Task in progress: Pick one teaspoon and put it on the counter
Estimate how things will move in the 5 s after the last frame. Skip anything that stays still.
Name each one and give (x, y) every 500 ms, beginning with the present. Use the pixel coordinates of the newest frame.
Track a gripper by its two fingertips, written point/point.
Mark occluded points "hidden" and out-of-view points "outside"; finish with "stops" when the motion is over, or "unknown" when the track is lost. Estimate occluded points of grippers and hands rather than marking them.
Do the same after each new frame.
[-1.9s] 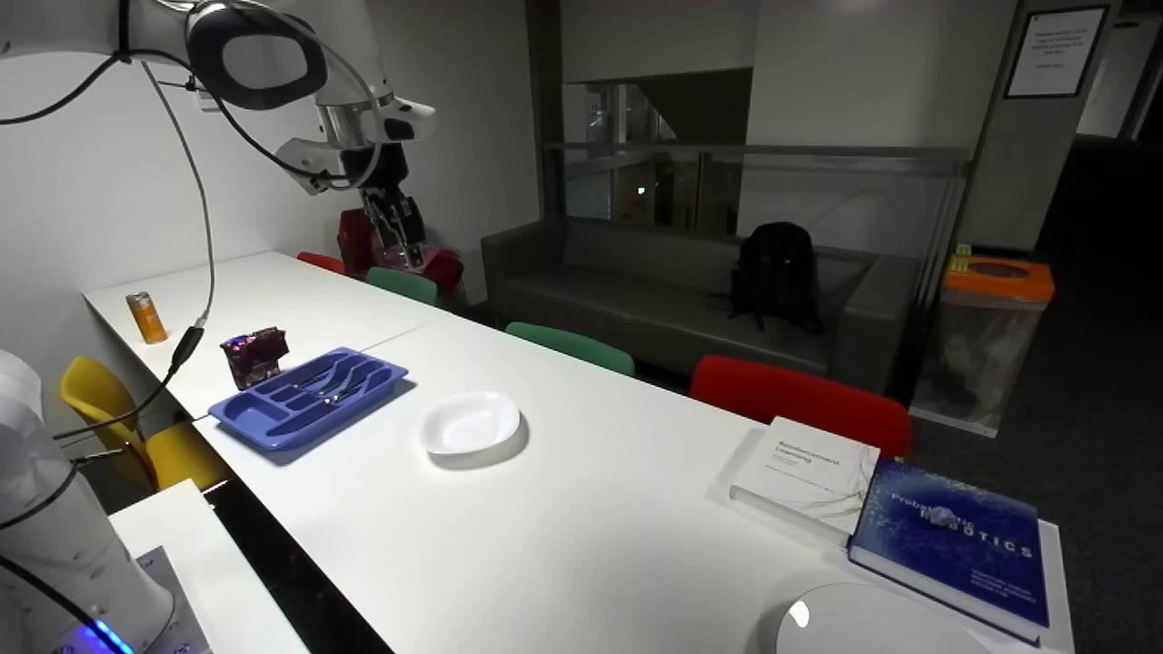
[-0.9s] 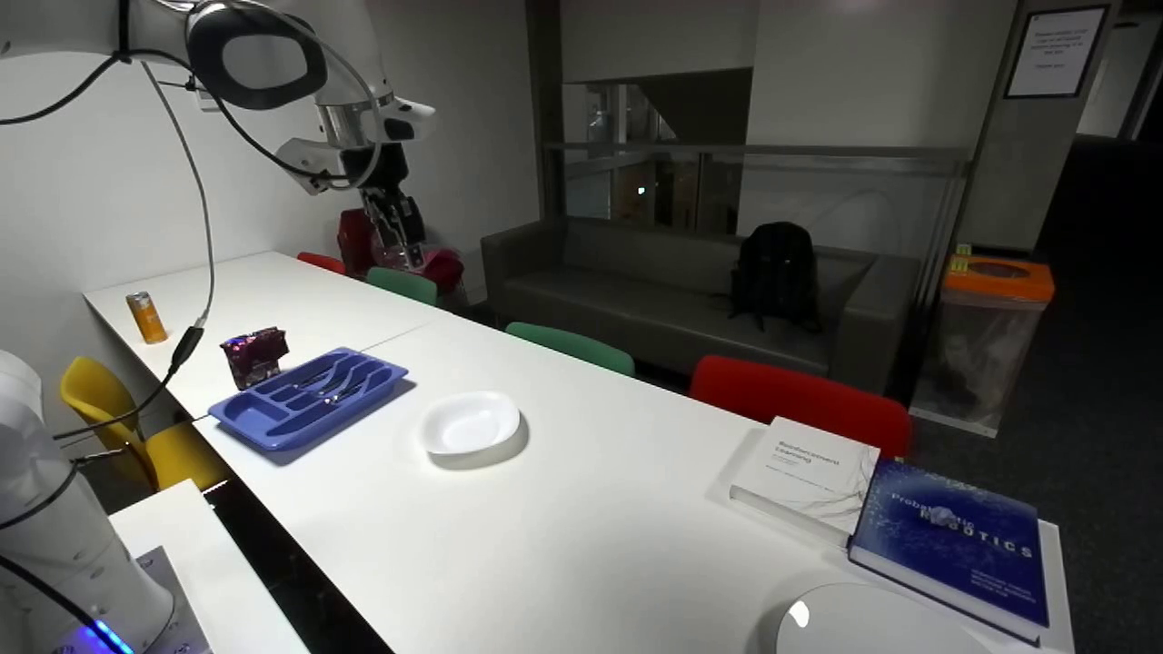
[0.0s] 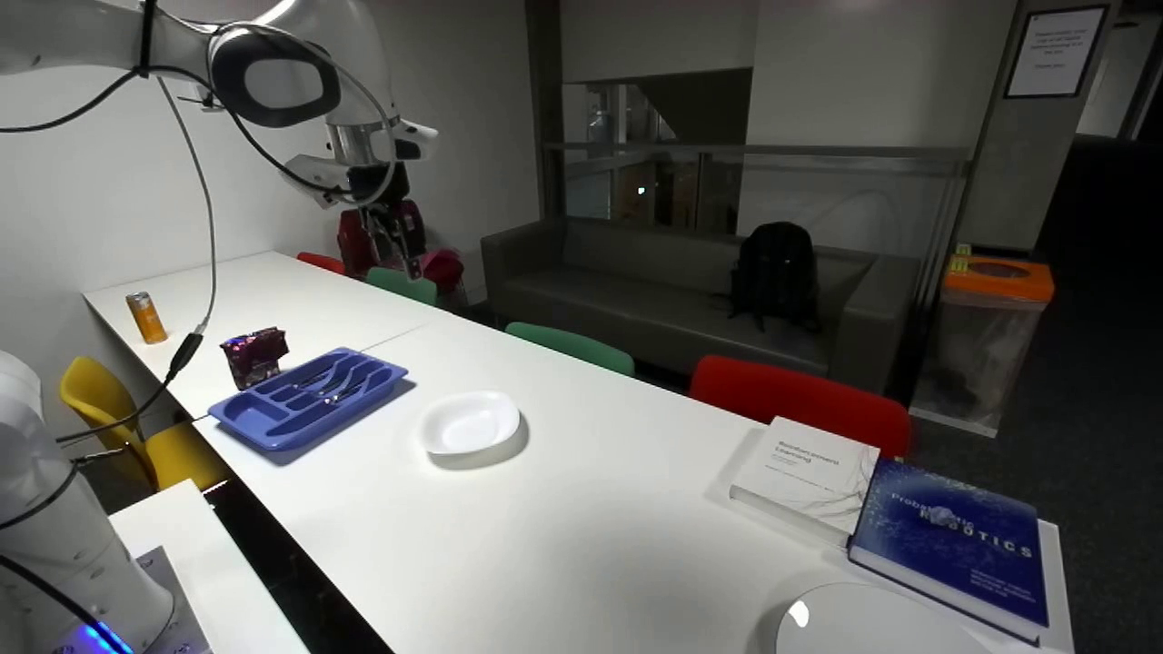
gripper: (416, 282)/(389, 263) (405, 287)/(373, 271) (405, 286)/(371, 271) (391, 289)/(358, 277) (379, 294)/(354, 283) (380, 299)/(356, 288) (375, 306)/(355, 294) (353, 334)/(334, 324) (349, 349)/(327, 340) (350, 349)/(327, 339) (348, 362)/(325, 353)

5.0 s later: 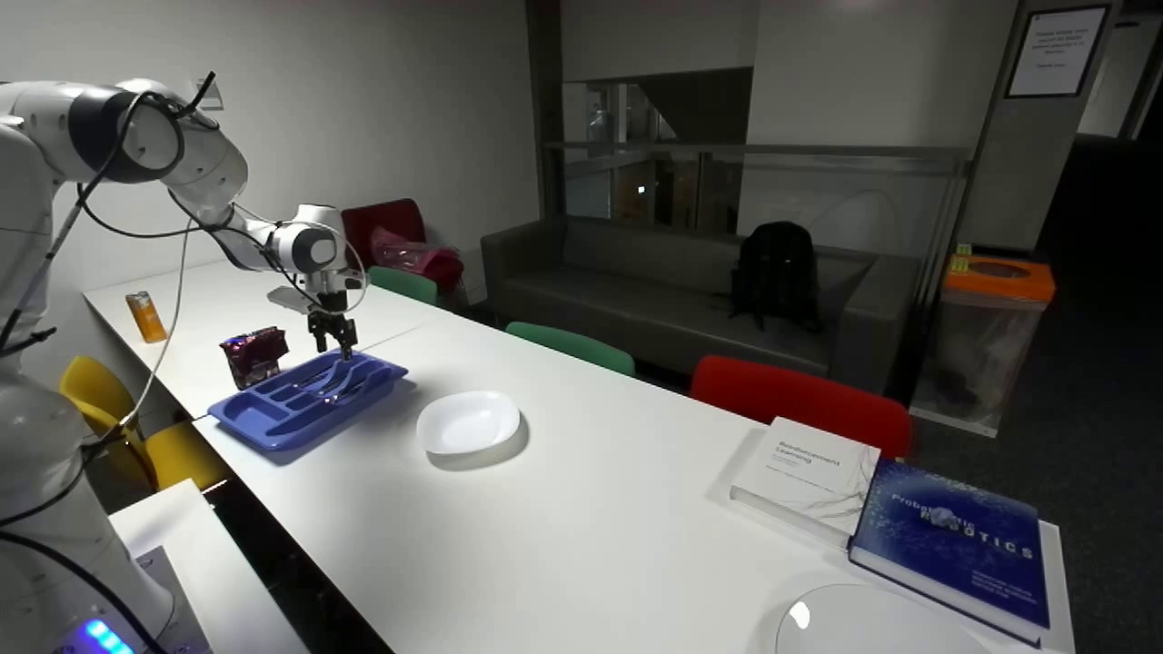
gripper: (348, 362)/(325, 353) (348, 365)/(324, 358) (348, 365)/(324, 358) (348, 371)/(323, 364) (344, 384)/(320, 377) (346, 387)/(327, 379) (348, 390)/(330, 381) (353, 393)/(337, 384) (354, 394)/(338, 384) (355, 394)/(339, 384) (365, 389)/(349, 379)

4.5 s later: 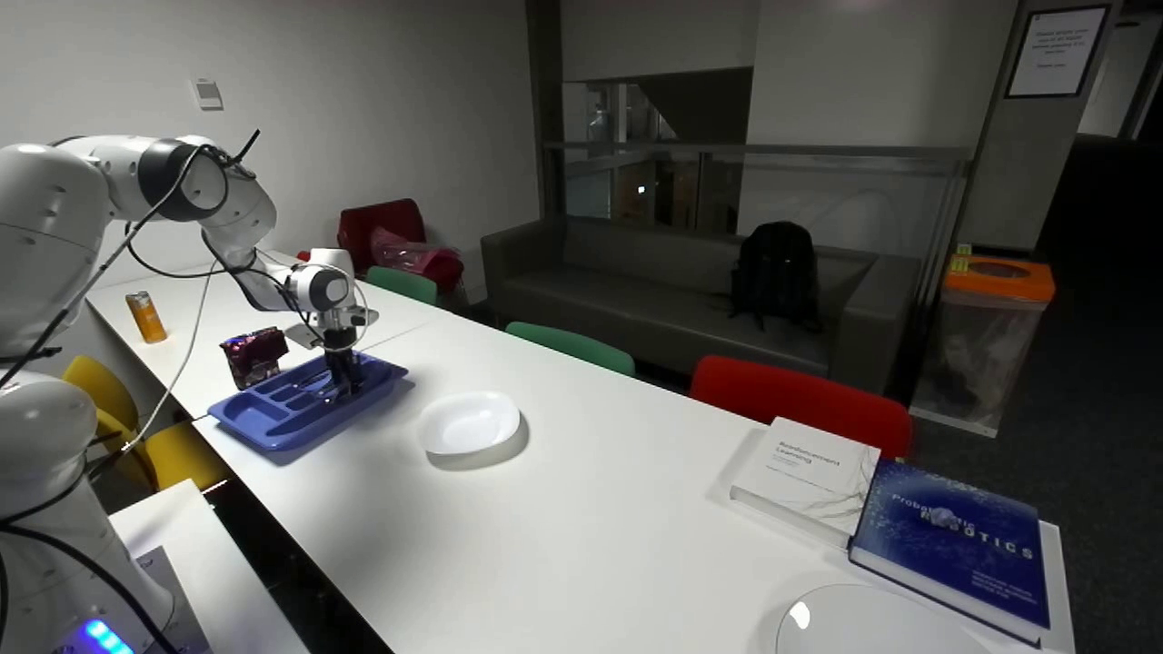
metal teaspoon with dark handle: (351, 387) (352, 387) (353, 387) (353, 387) (353, 387) (353, 386) (353, 379) (354, 357) (352, 340) (361, 348) (357, 362)
gripper: (355, 394)/(339, 385) (365, 389)/(349, 379) (363, 389)/(347, 379) (362, 390)/(345, 381) (358, 393)/(345, 386) (351, 393)/(347, 391) (352, 388)/(349, 387) (352, 363)/(350, 362) (346, 349)/(346, 347) (357, 359)/(358, 356) (355, 369)/(357, 365)

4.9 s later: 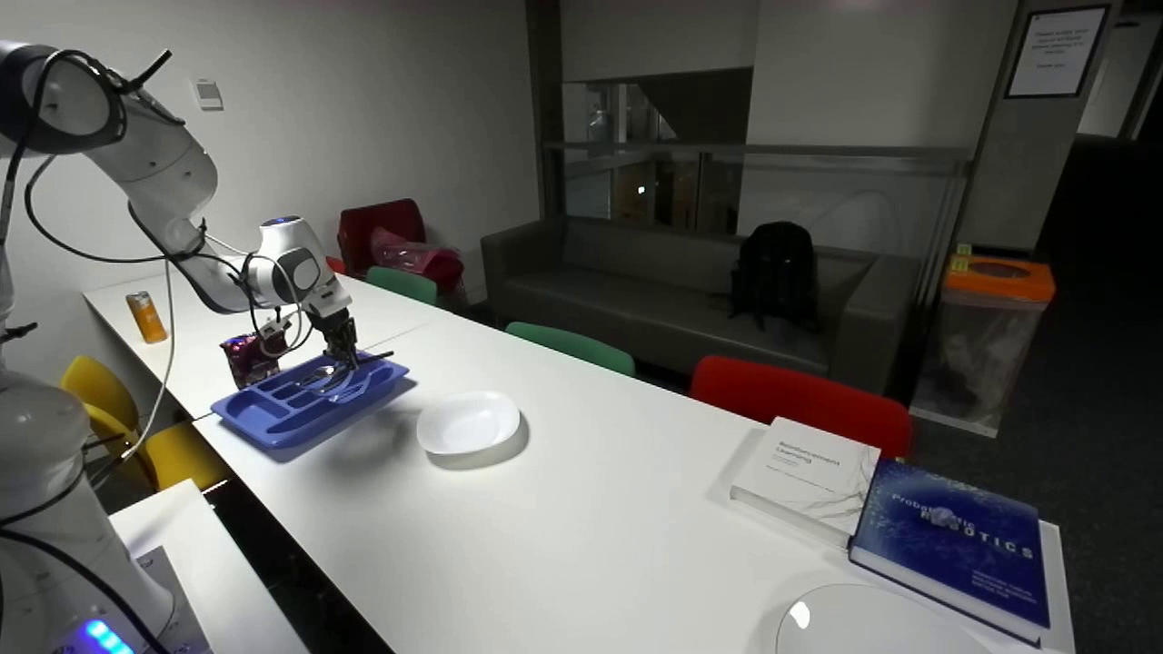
metal teaspoon with dark handle: (356, 362) (363, 364) (369, 367) (379, 375) (371, 385) (365, 405) (360, 425) (359, 439) (356, 445) stops
gripper: (355, 368)/(357, 365) (355, 369)/(357, 366) (371, 374)/(373, 370) (381, 380)/(384, 376) (371, 392)/(375, 388) (363, 405)/(368, 401) (359, 425)/(364, 421) (358, 438)/(364, 435) (355, 444)/(361, 441) (351, 451)/(357, 448) (340, 455)/(365, 443)

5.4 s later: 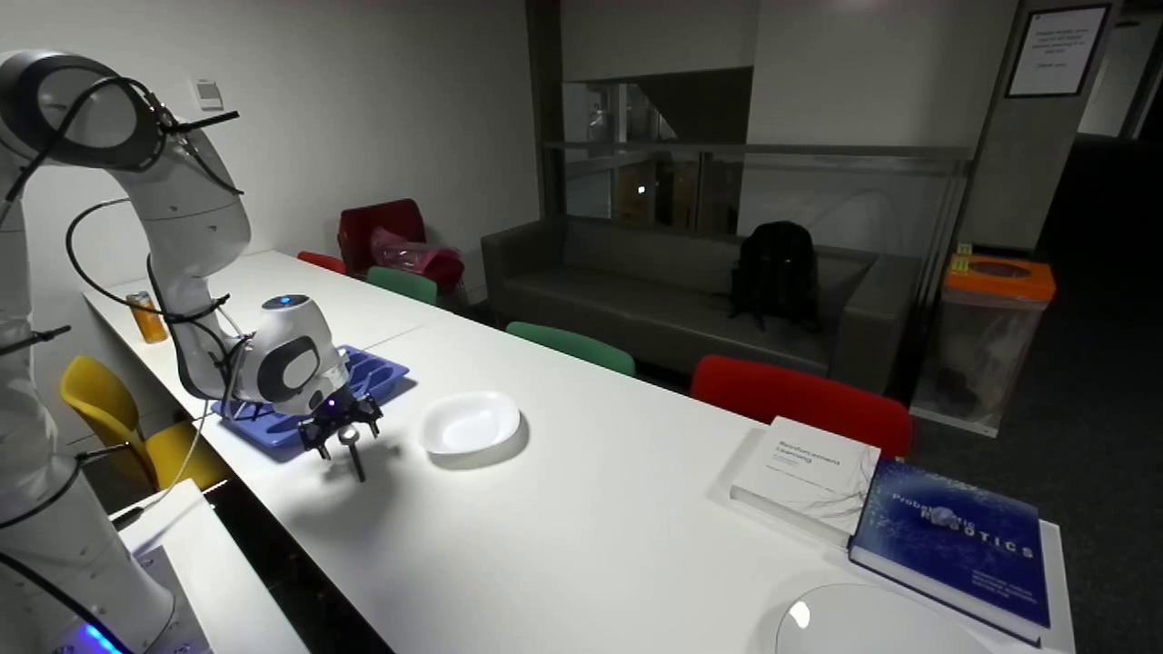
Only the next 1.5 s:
gripper: (331, 456)/(374, 436) (336, 427)/(380, 405) (330, 382)/(369, 354) (303, 352)/(339, 323)

